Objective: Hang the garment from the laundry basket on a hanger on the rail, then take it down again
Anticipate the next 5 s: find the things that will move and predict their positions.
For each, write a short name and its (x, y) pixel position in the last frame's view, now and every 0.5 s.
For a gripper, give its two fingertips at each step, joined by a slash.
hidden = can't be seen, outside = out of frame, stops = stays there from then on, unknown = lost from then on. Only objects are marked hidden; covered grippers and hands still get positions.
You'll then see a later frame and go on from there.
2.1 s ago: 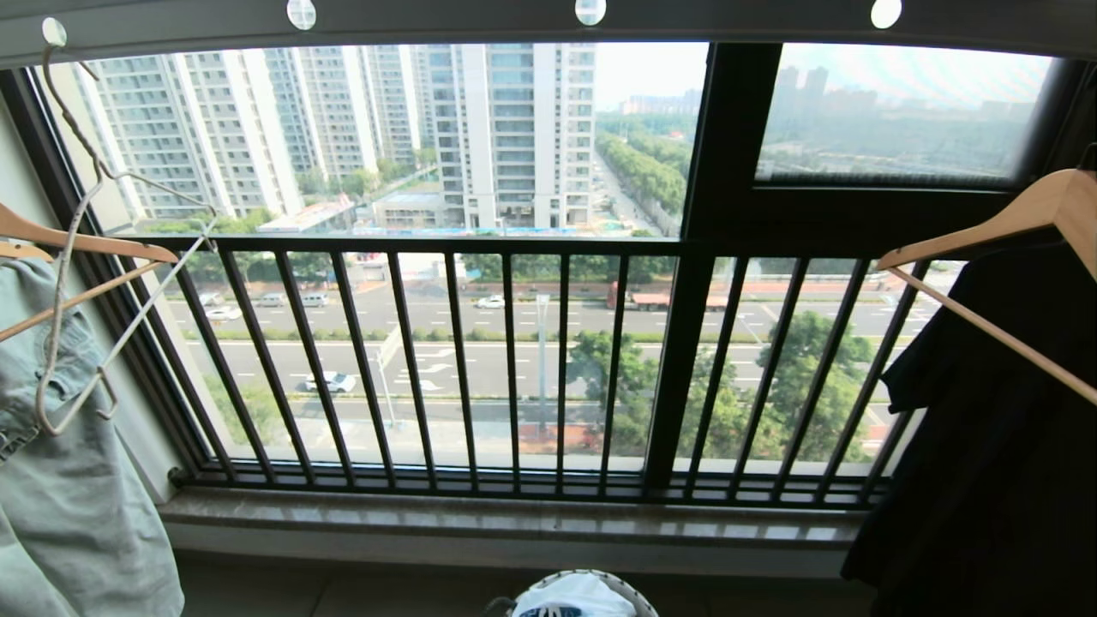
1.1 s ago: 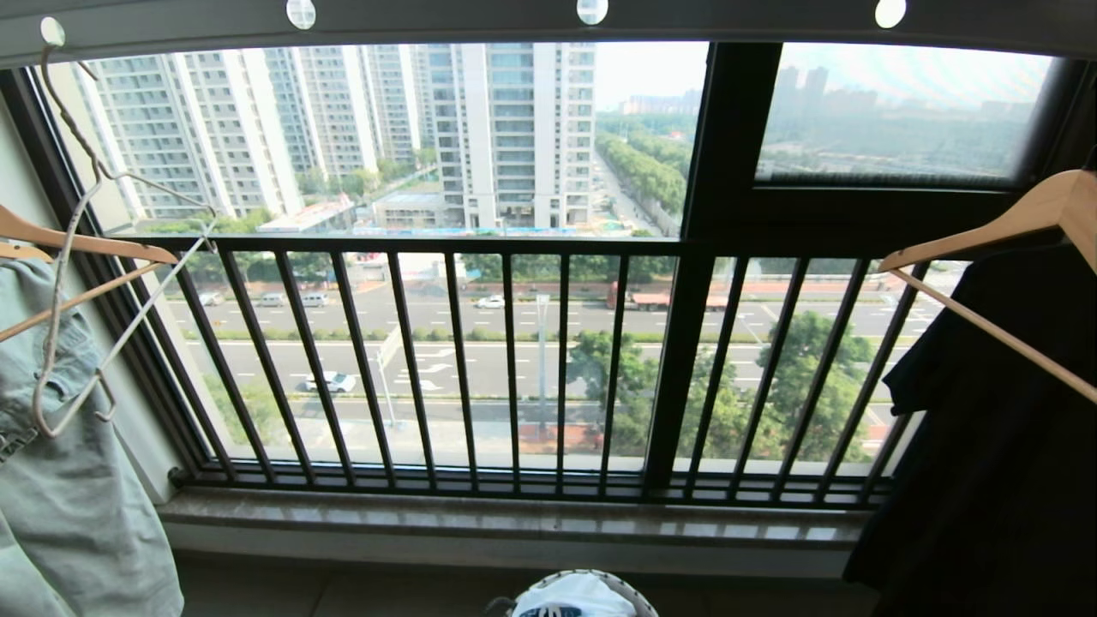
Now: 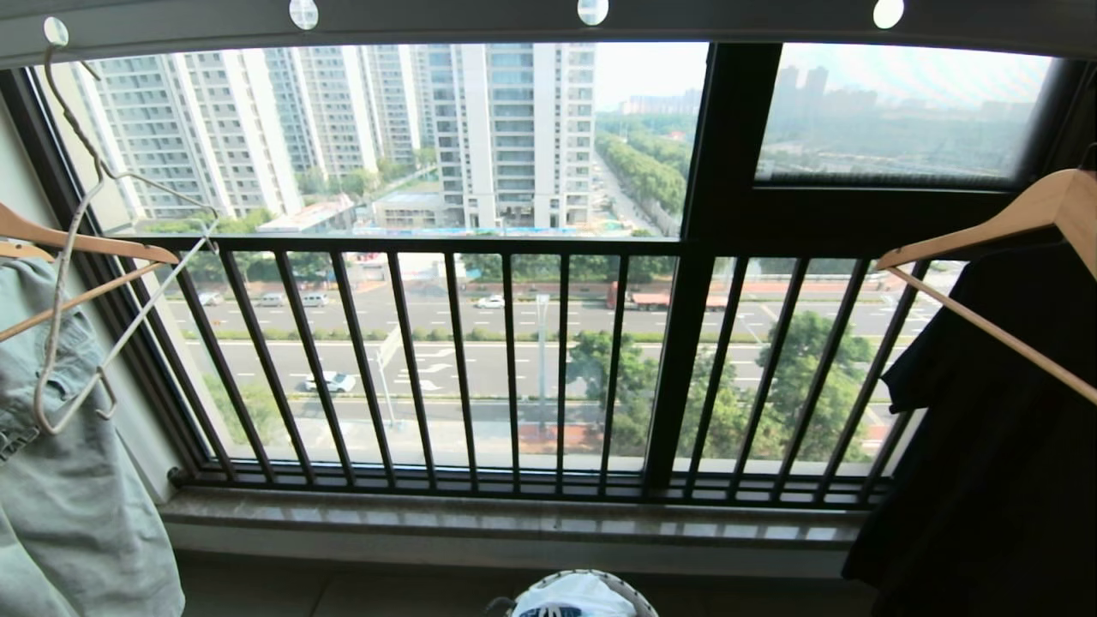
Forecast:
robot's left gripper: outside outside outside outside outside/(23, 299) outside/(76, 293) outside/(117, 268) (26, 300)/(171, 267) (57, 309)/(193, 273) (70, 320)/(201, 284) (105, 309)/(165, 292)

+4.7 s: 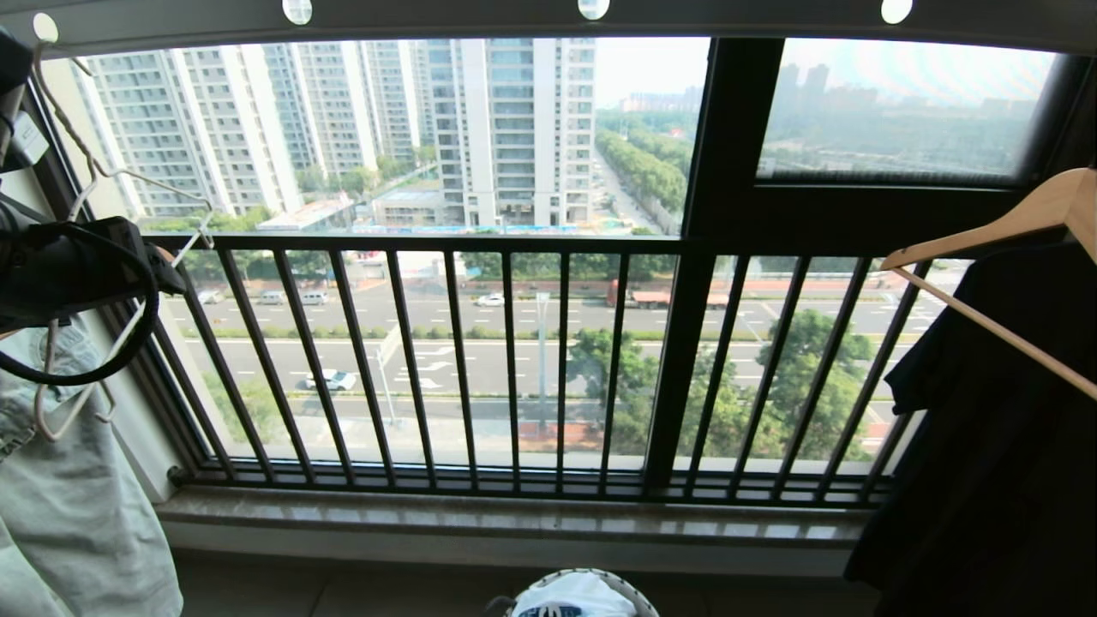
white wire hanger: (115, 257) (136, 247) (132, 247) (126, 245) (121, 242) (121, 239) (122, 238) (107, 232) (80, 220) (33, 209) (51, 233)
robot's left gripper: (82, 317)/(191, 287) (114, 303)/(138, 297) (106, 304)/(130, 298) (97, 297)/(121, 291) (92, 289)/(117, 282) (82, 280)/(107, 273) (75, 284)/(100, 277) (55, 265)/(79, 257) (25, 253)/(51, 245) outside outside

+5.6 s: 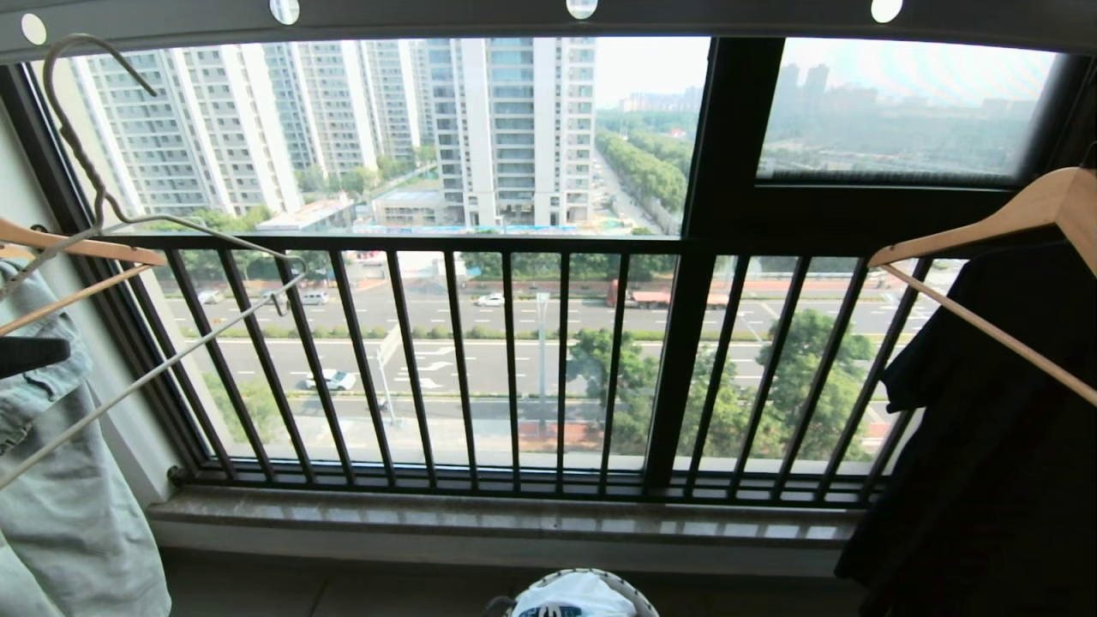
white wire hanger: (111, 283) (251, 366) (357, 422) (399, 434) (414, 436) (411, 432) stops
white T-shirt with blue print: (576, 608) (576, 608) (576, 608) (576, 608) (576, 608) (576, 608) (576, 608) (576, 606) (576, 601) (577, 592) (578, 578)
robot's left gripper: (69, 343)/(79, 342) (246, 438)/(252, 442) (343, 436)/(348, 440) (386, 442)/(390, 446) (392, 452)/(395, 457) (386, 452)/(390, 457) stops

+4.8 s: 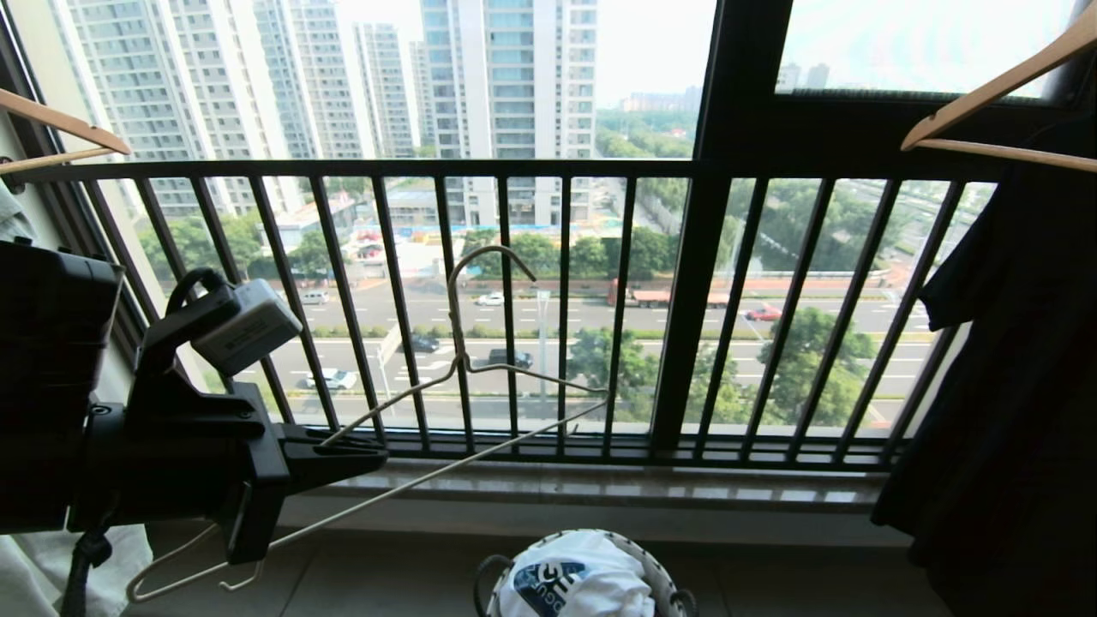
white T-shirt with blue print: (578, 584) (578, 568) (579, 550) (580, 532) (581, 526) (581, 526) (581, 526) (581, 525) (582, 517) (584, 502) (587, 487)
robot's left gripper: (382, 446)/(386, 451) (378, 444)/(381, 449) (378, 445)/(381, 451) (376, 446)/(380, 452) (376, 445)/(379, 450) (377, 443)/(380, 449) (372, 443)/(375, 449) (371, 442)/(374, 447) (369, 440)/(373, 446) (364, 438)/(368, 444) (360, 444)/(364, 450)

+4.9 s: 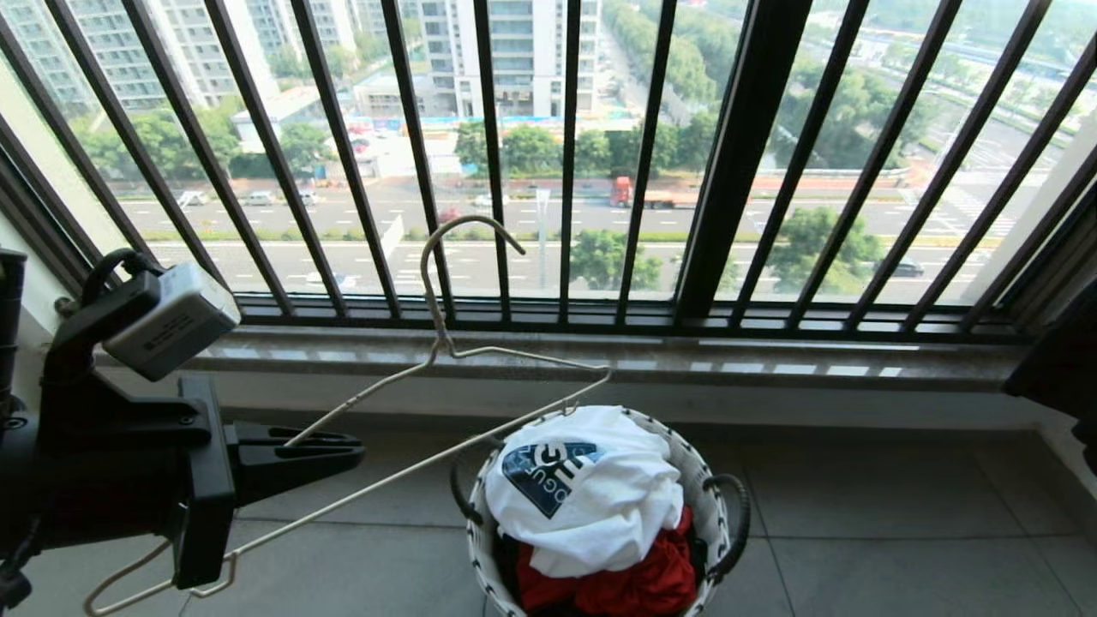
white wire hanger: (389, 415) (389, 415) (386, 413) (384, 413) (377, 398) (357, 365) (332, 346) (312, 346) (281, 308) (261, 290) (240, 271)
white T-shirt with blue print: (586, 490) (589, 477) (592, 469) stops
robot's left gripper: (361, 443)/(364, 449) (360, 444)/(364, 450) (360, 445)/(364, 451) (355, 448)/(358, 455) (353, 448)/(356, 455) (333, 401)/(337, 408) (306, 397)/(309, 404) (286, 394)/(290, 401) (273, 345)/(278, 349) (256, 325)/(261, 329) (231, 307)/(237, 311)
robot's right gripper: outside outside outside outside outside outside outside (1028, 528)/(1029, 527) (740, 490)/(741, 489) (603, 503)/(604, 501) (531, 516)/(568, 473)

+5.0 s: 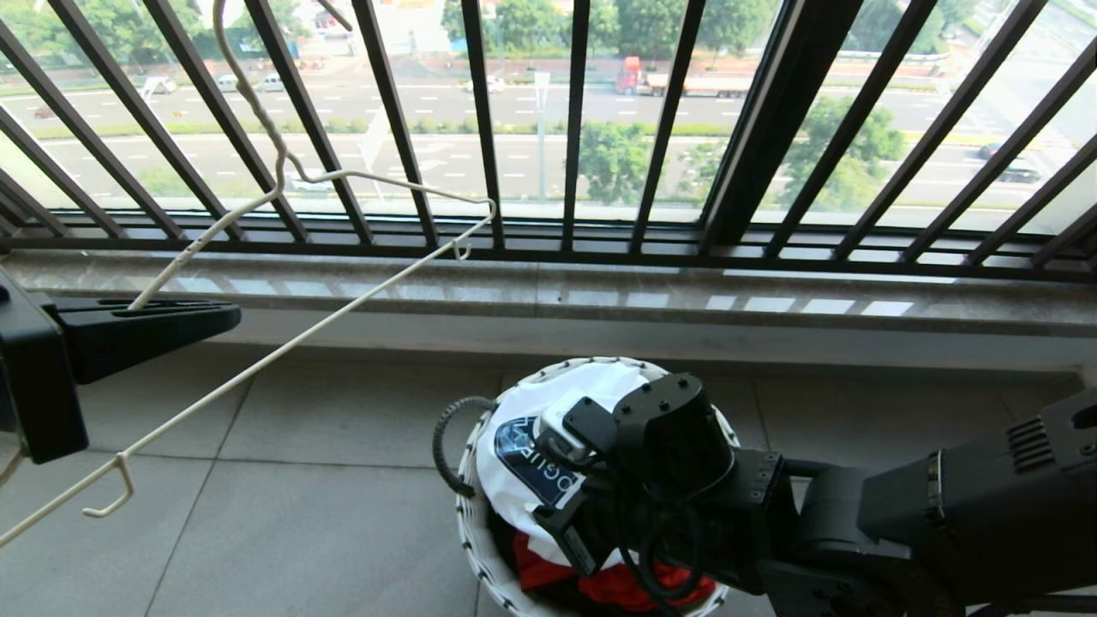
white wire hanger: (240, 271) (229, 267) (224, 261) (222, 255) (218, 249) (208, 244) (199, 240) (194, 238) stops
white T-shirt with blue print: (593, 464) (590, 463) (590, 464) (591, 466) (592, 468) (596, 468) (611, 470) (638, 474) (663, 488) (653, 484) (653, 485)
robot's left gripper: (231, 307)/(237, 311) (216, 300)/(222, 303) (213, 286)/(219, 289) (209, 284)/(215, 287) (205, 283)/(211, 285) (197, 279)/(203, 282) (183, 275)/(189, 278) (176, 273)/(182, 275) (176, 272)/(182, 275) (179, 273)/(185, 277) (170, 270)/(176, 273)
robot's right gripper: (531, 516)/(568, 473) (512, 480)/(562, 418) (525, 476)/(576, 415) (538, 505)/(585, 444) (573, 486)/(580, 476) (605, 475)/(606, 473) (690, 476)/(692, 475) (774, 483)/(775, 481) (805, 538)/(806, 536) (766, 559)/(790, 520) (750, 502)/(798, 442)

